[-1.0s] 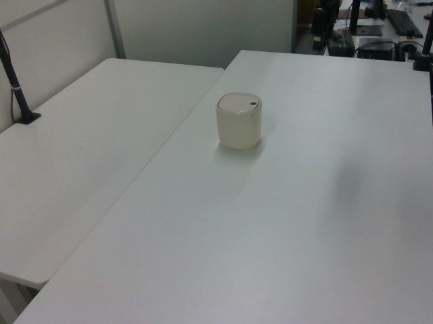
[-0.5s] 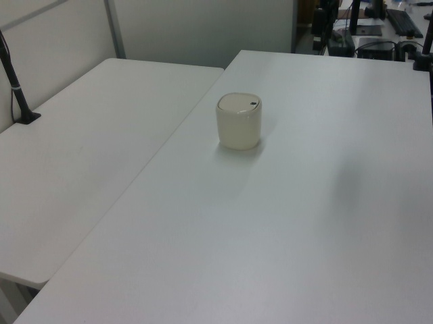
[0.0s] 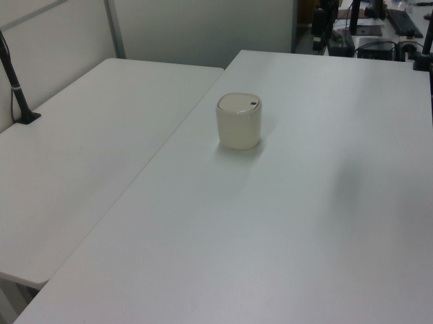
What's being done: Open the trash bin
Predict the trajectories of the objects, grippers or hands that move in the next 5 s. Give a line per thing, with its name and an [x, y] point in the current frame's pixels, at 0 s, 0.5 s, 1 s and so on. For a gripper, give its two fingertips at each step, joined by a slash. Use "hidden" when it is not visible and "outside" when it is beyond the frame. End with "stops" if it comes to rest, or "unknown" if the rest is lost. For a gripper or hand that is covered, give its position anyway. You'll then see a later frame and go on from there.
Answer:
cream trash bin lid: [238, 103] [238, 103] [238, 103] [238, 103] [238, 103] [238, 103] [238, 103] [236, 101] [231, 93] [225, 85] [225, 85]
gripper: [326, 39]/[317, 50] [326, 39]/[317, 51] [313, 48]/[307, 57] [292, 62]/[290, 63] [271, 76]/[271, 76] [256, 91]/[255, 91] [249, 100]/[249, 100] [249, 101]/[248, 101] [261, 75]/[261, 76] [302, 56]/[291, 59] [325, 50]/[309, 60]

